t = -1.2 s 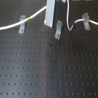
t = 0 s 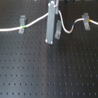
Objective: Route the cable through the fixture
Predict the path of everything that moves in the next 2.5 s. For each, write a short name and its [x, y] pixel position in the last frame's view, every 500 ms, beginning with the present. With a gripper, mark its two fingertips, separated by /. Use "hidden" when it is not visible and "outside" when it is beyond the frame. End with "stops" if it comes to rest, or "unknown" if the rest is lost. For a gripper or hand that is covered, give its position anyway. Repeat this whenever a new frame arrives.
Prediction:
white cable with colored bands: [56, 11] [54, 11] [52, 12] [51, 14] [50, 15] [50, 16]
robot gripper: [57, 13]/[56, 12] [54, 14]/[53, 12] [51, 15]/[51, 13] [50, 17]/[49, 15] [49, 19]/[49, 17] [49, 20]/[48, 18]

